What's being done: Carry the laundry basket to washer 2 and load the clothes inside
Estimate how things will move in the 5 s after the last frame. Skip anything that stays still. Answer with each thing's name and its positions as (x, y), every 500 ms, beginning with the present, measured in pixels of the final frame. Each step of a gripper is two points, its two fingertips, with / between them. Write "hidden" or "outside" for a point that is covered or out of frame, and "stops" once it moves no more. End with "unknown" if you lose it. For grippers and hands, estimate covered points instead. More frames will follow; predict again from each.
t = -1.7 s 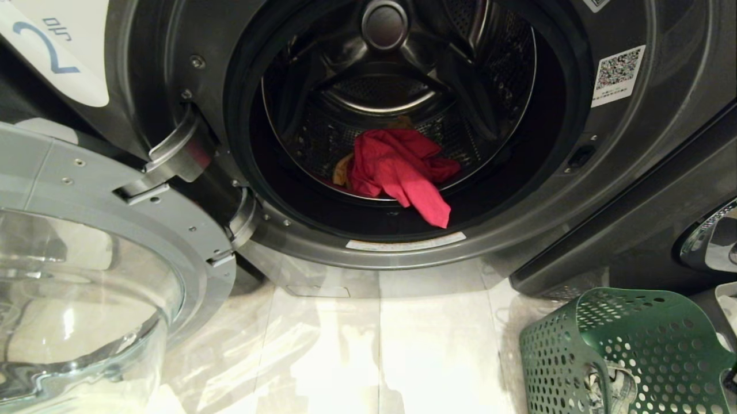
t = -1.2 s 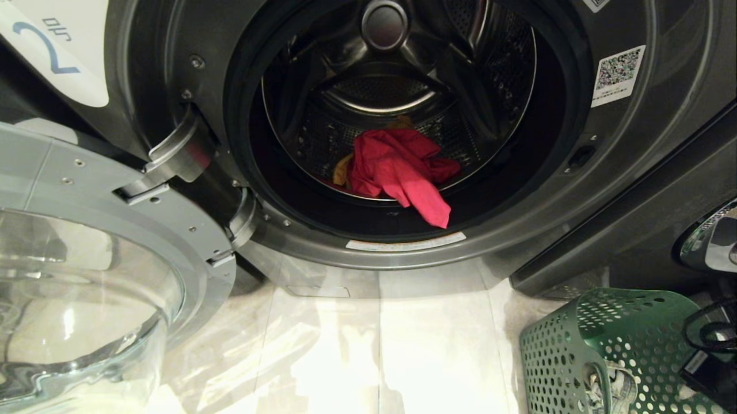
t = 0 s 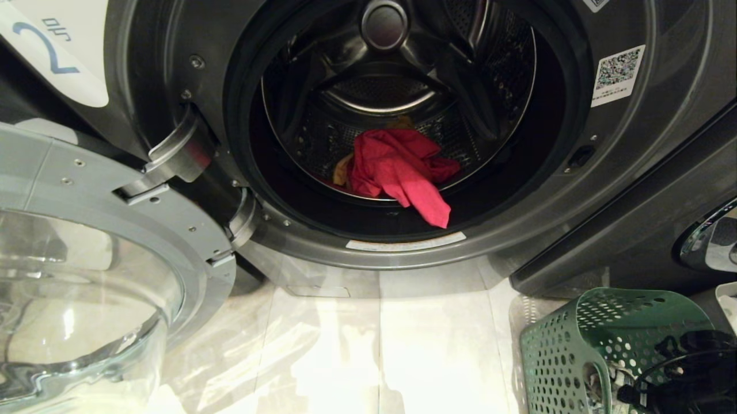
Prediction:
grey denim shorts: (608, 393) (608, 393) (608, 393) (608, 393) (608, 393) (608, 393) (608, 393) (610, 393) (618, 391) (636, 389) (652, 377)
right gripper: (601, 405)/(624, 378) (597, 401)/(622, 371) (594, 395)/(617, 361) (593, 392)/(613, 361) (594, 391)/(610, 366) (594, 389)/(606, 371) (597, 384)/(603, 378) (600, 379)/(605, 374) (616, 369)/(622, 364) (654, 358)/(660, 352) (679, 352)/(686, 346)

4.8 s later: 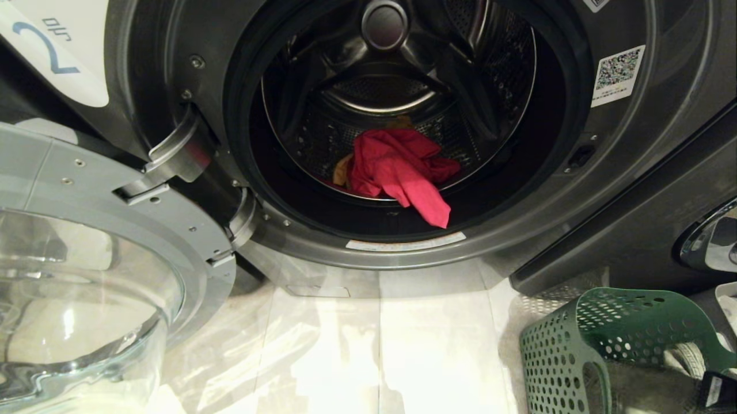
grey denim shorts: (647, 389) (658, 360) (668, 332) (656, 298) (638, 273) (608, 253) (558, 229) (509, 205) (468, 191) (440, 193) (423, 194)
right gripper: (679, 352)/(686, 346) outside outside outside outside outside outside (533, 84)/(538, 75) (491, 76)/(496, 68) (432, 75)/(438, 69) (410, 75)/(416, 71)

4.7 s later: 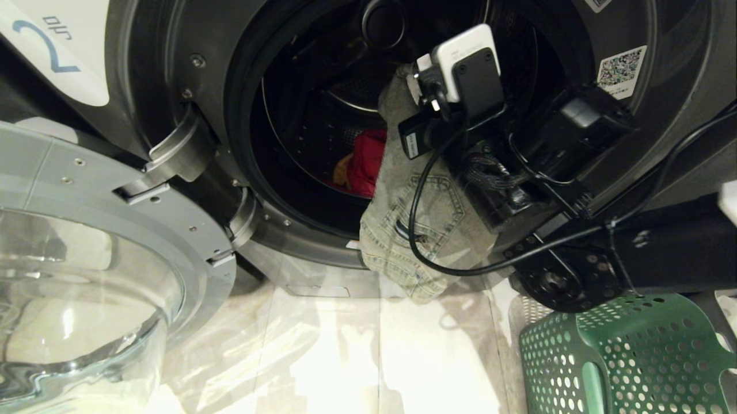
grey denim shorts: (428, 195) (419, 193) (409, 190) (411, 195) (412, 198) (412, 198) (412, 198) (412, 198) (414, 196) (415, 193) (413, 175)
red garment: (397, 169) (394, 167) (390, 166) (390, 166) (390, 166) (390, 166) (390, 166) (390, 166) (390, 166) (389, 164) (385, 156)
right gripper: (408, 77)/(413, 72) (413, 74)/(419, 70) (418, 70)/(424, 68) (413, 73)/(438, 60) (394, 96)/(440, 74) (389, 127)/(436, 104) (408, 173)/(442, 149) (431, 227)/(466, 189) (420, 247)/(445, 216) (408, 241)/(422, 221) (400, 203)/(410, 189)

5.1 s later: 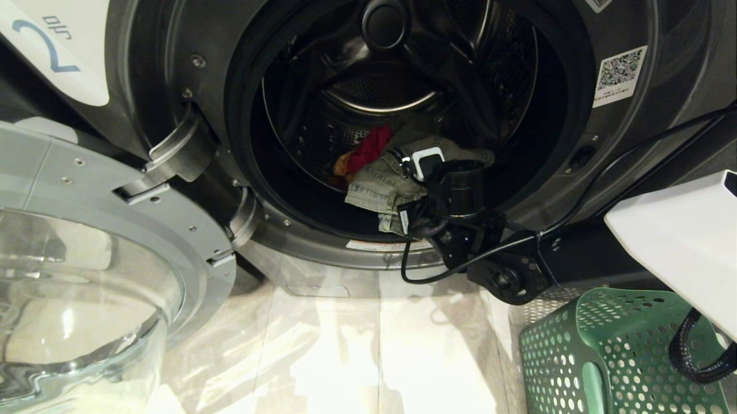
grey denim shorts: (412, 173) (414, 161) (415, 157) (415, 162) stops
right gripper: (400, 197)/(409, 184) (405, 158)/(414, 149) (408, 126)/(424, 110) (406, 142)/(426, 108) (447, 207)/(468, 153) (588, 313)/(601, 287) outside outside outside outside outside

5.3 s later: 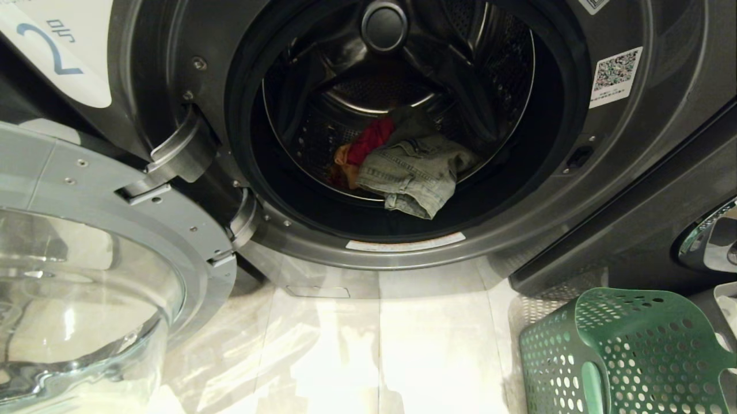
grey denim shorts: (415, 164) (412, 177) (410, 190) (407, 205) (405, 222) (402, 238) (401, 237) (401, 233) (400, 215) (400, 208) (400, 207)
red garment: (380, 145) (379, 158) (378, 172) (377, 189) (377, 208) (377, 228) (377, 227) (377, 224) (377, 208) (378, 202) (378, 201)
round washer door with glass window: (35, 287) (45, 282) (56, 276) (69, 275) (85, 278) (100, 280) (107, 276) (115, 269) (141, 234) (149, 222) (149, 221)

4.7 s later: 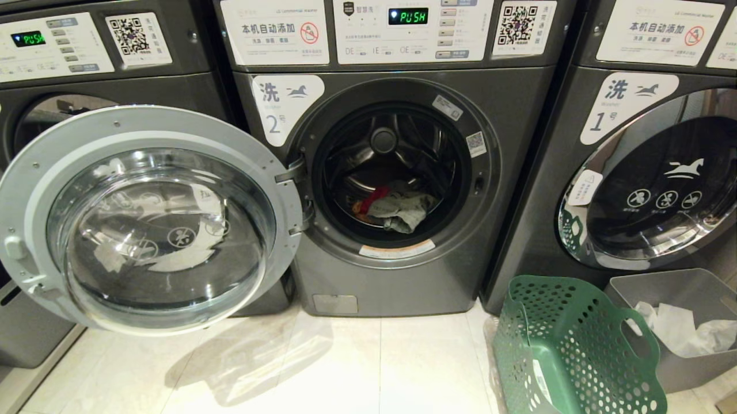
round washer door with glass window: (149, 221) (149, 221) (149, 221) (149, 221) (149, 221) (149, 221) (149, 221) (149, 221) (147, 225) (146, 242) (167, 265)
left gripper: outside outside outside outside outside outside (16, 147)/(23, 140) (36, 149)/(43, 141) (40, 147)/(47, 139) (50, 146)/(56, 138) (91, 148)/(97, 139)

